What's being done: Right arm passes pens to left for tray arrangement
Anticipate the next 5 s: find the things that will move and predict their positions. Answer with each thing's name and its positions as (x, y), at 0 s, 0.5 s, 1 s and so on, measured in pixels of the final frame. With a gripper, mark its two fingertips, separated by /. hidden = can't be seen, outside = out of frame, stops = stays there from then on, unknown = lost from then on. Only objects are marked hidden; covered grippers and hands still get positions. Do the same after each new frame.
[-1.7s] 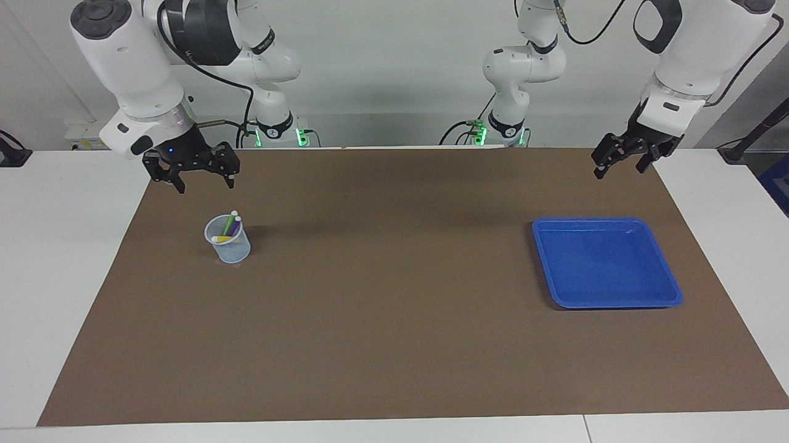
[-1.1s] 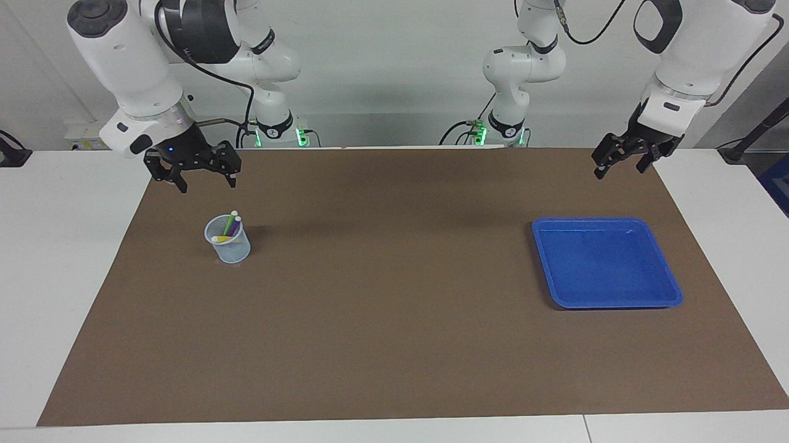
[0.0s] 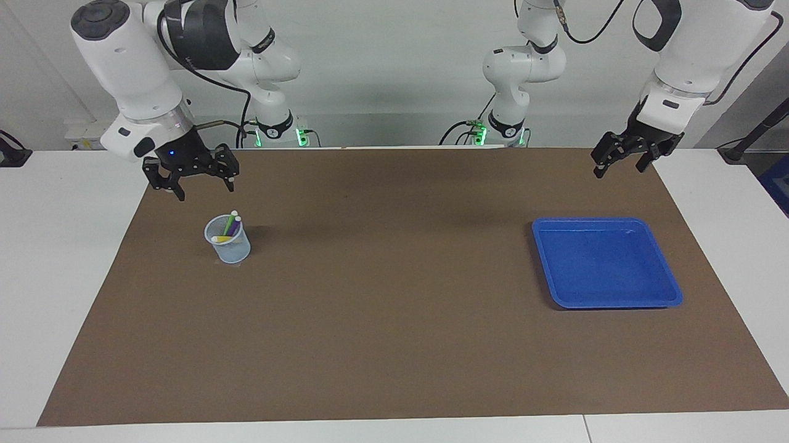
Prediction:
yellow pen: (226, 240) (226, 240) (226, 240) (226, 240) (226, 240) (226, 240) (226, 239) (225, 233) (230, 209) (280, 180) (367, 176)
robot's left gripper: (600, 175)/(639, 169) (600, 175)/(639, 169) (593, 174)/(632, 169) (569, 170)/(602, 169) (539, 171)/(559, 166) (514, 177)/(522, 164) (502, 179)/(503, 164) (492, 180)/(493, 165) (493, 178)/(490, 163) (486, 180)/(481, 164) (468, 182)/(457, 168)
robot's right gripper: (184, 198)/(230, 190) (176, 220)/(218, 213) (193, 236)/(224, 234) (205, 241)/(228, 239) (208, 239)/(228, 238) (214, 238)/(222, 237) (215, 238)/(222, 238) (214, 238)/(221, 237) (208, 208)/(216, 207) (261, 168)/(268, 165) (356, 169)/(363, 167)

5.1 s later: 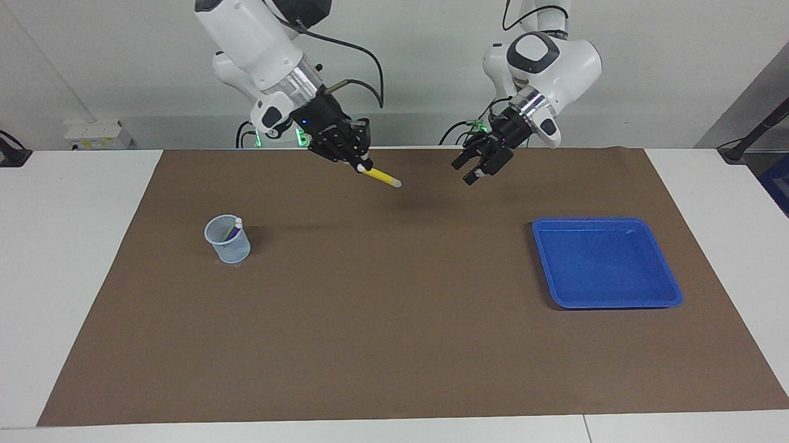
yellow pen: (380, 176) (419, 170) (428, 167) (433, 166) (435, 165) stops
robot's left gripper: (466, 183)/(452, 169) (459, 184)/(436, 168) (452, 183)/(428, 168) (442, 182)/(421, 167) (443, 180)/(421, 166) (436, 181)/(424, 173) (437, 177)/(425, 170) (444, 173)/(430, 163) (439, 172)/(429, 165) stops
robot's right gripper: (373, 169)/(380, 167) (404, 162)/(410, 161) (418, 158)/(424, 156) stops

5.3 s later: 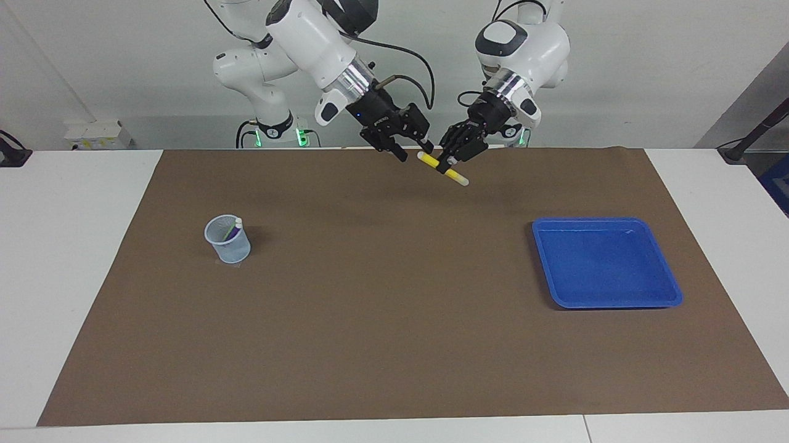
yellow pen: (443, 169) (468, 175) (527, 183) (558, 192) (567, 208) (579, 242) (576, 259) (573, 267) stops
purple pen: (231, 237) (231, 237) (231, 237) (231, 237) (231, 237) (231, 237) (231, 237) (229, 236) (227, 232) (237, 208) (291, 192)
robot's left gripper: (440, 171)/(436, 169) (461, 179)/(463, 178) (515, 180)/(521, 180) (553, 187)/(559, 188) (565, 213)/(571, 213) (570, 238)/(576, 238) (566, 257)/(571, 257) (563, 263)/(575, 262) (567, 264)/(580, 263) (573, 258)/(591, 257) (554, 233)/(568, 229)
robot's right gripper: (408, 158)/(430, 151) (370, 170)/(404, 160) (307, 189)/(345, 177) (257, 213)/(292, 202) (230, 232)/(254, 227) (225, 234)/(249, 229) (228, 230)/(245, 226) (227, 228)/(237, 226) (216, 218)/(224, 216) (209, 189)/(218, 185) (292, 176)/(300, 173)

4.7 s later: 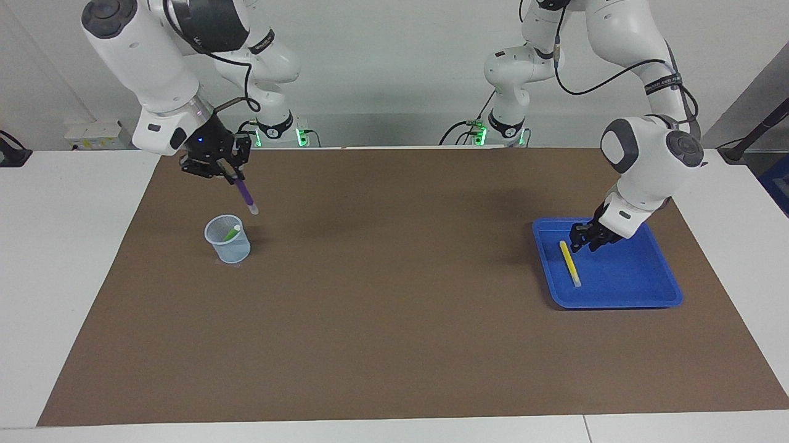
purple pen: (245, 193) (322, 191) (398, 190) (432, 183) (439, 181) (439, 181) (439, 181) (439, 180) (439, 180) (457, 179) (501, 178)
robot's left gripper: (574, 250)/(591, 249) (536, 225)/(546, 218) (518, 211)/(518, 194) (486, 204)/(483, 185) (469, 201)/(463, 178) (444, 198)/(438, 174) (438, 195)/(433, 176) (434, 187)/(433, 182) (435, 186)/(434, 181) (441, 186)/(441, 181) (493, 182)/(496, 179)
robot's right gripper: (237, 179)/(246, 176) (323, 175)/(330, 172) (391, 174)/(398, 171) (421, 163)/(428, 161) (422, 165)/(428, 162) (422, 165)/(428, 162) (422, 165)/(428, 162) (421, 166)/(427, 164) (421, 166)/(427, 163) (390, 174)/(418, 165) (314, 180)/(351, 171)

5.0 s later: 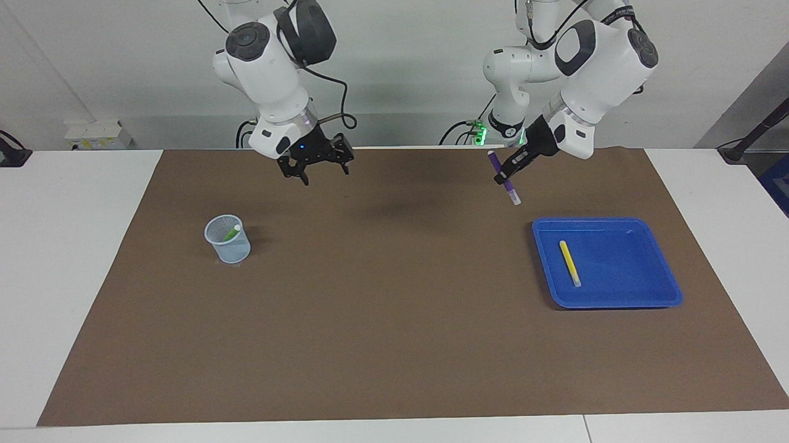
purple pen: (504, 177) (557, 186) (586, 194) (607, 229) (606, 253) (604, 264) stops
robot's left gripper: (496, 182)/(500, 179) (549, 186)/(555, 185) (587, 199)/(593, 199) (604, 225)/(610, 225) (600, 251)/(607, 251) (599, 260)/(606, 260) (597, 264)/(606, 264) (591, 261)/(617, 259) (604, 250)/(631, 249) (586, 239)/(617, 233) (553, 218)/(578, 207)
robot's right gripper: (308, 181)/(345, 171) (232, 206)/(265, 185) (220, 231)/(239, 204) (234, 233)/(247, 216) (235, 232)/(246, 217) (236, 234)/(246, 220) (230, 236)/(238, 224) (230, 236)/(238, 224) (232, 234)/(238, 225) (233, 233)/(236, 227) (218, 229)/(223, 224)

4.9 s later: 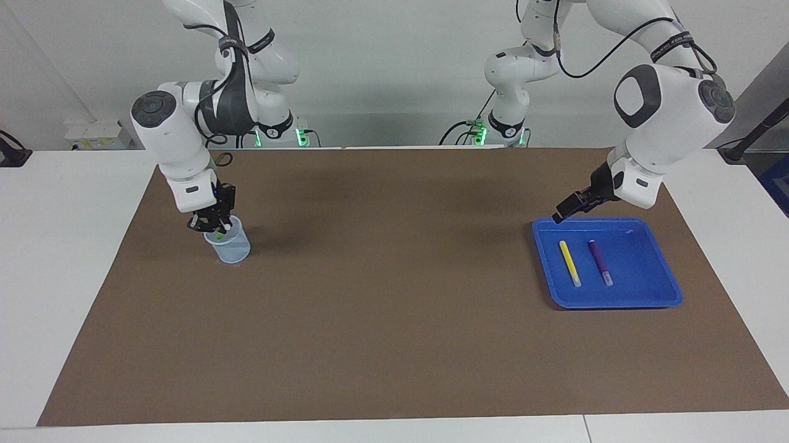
green pen: (222, 234) (242, 212) (289, 195) (370, 187) (435, 180) (457, 172) stops
robot's left gripper: (559, 221)/(585, 211) (530, 209)/(544, 191) (523, 200)/(527, 179) (526, 197)/(519, 170) (521, 186)/(507, 157) (484, 177)/(476, 149) (485, 188)/(468, 161) (473, 188)/(457, 162) (465, 184)/(455, 168) (459, 179)/(456, 173) (459, 179)/(456, 173)
robot's right gripper: (222, 231)/(227, 225) (211, 214)/(218, 209) (273, 191)/(280, 187) (360, 189)/(366, 186) (426, 174)/(431, 172) (441, 164)/(446, 163) stops

